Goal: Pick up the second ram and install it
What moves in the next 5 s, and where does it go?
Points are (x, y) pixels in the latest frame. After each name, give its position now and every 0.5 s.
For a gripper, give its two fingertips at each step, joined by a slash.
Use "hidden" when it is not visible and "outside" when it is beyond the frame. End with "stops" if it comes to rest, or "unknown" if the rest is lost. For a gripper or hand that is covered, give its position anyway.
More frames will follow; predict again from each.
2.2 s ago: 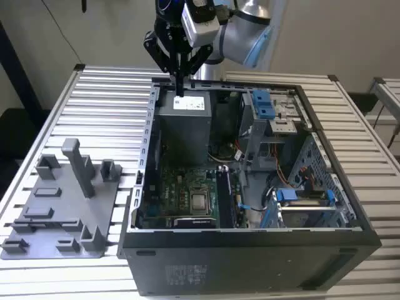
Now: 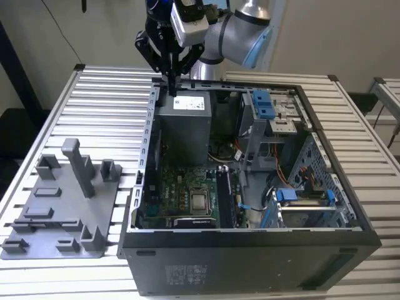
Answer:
black two-finger gripper: (171, 96)/(174, 96) (168, 96)/(171, 96) (164, 96)/(168, 96) (161, 96)/(165, 96) (157, 96)/(161, 96) (154, 96)/(158, 96) (151, 96)/(155, 96) (149, 96)/(152, 96) (145, 96)/(149, 96) (141, 96)/(145, 96) (136, 96)/(140, 96)

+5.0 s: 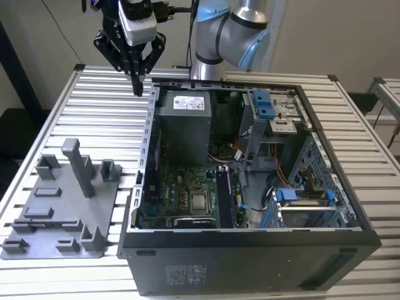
black two-finger gripper: (136, 96)/(140, 96) (128, 96)/(132, 96) (121, 96)/(124, 96) (113, 95)/(117, 95) (106, 95)/(109, 95) (97, 95)/(100, 95) (87, 94)/(91, 94) (78, 94)/(82, 94) (71, 94)/(75, 94) (62, 94)/(66, 94) (54, 94)/(58, 94)

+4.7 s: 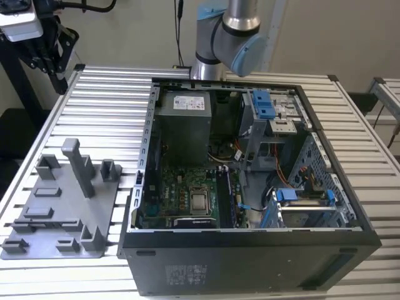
black two-finger gripper: (59, 94)/(62, 94) (51, 94)/(55, 94) (44, 94)/(48, 94) (37, 93)/(41, 93) (31, 93)/(35, 93) (28, 93)/(32, 93) (26, 93)/(29, 93) (24, 94)/(28, 94) (23, 94)/(26, 94) (20, 95)/(24, 95) (18, 96)/(22, 96)

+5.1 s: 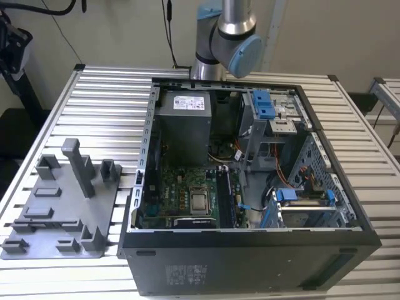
black two-finger gripper: (17, 96)/(21, 96) (16, 98)/(20, 98) (15, 101)/(19, 101) (14, 103)/(17, 103) (12, 107)/(16, 107) (11, 111)/(15, 111) (10, 114)/(14, 114) (9, 118)/(13, 118) (8, 122)/(12, 122) (6, 126)/(10, 126) (5, 130)/(9, 130)

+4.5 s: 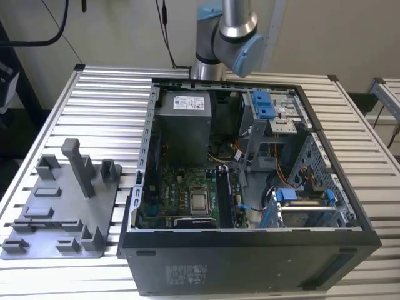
black two-finger gripper: (6, 126)/(10, 126) (5, 130)/(9, 130) (4, 134)/(8, 134) (4, 139)/(8, 139) (5, 143)/(8, 143) (5, 148)/(9, 148) (6, 152)/(9, 152) stops

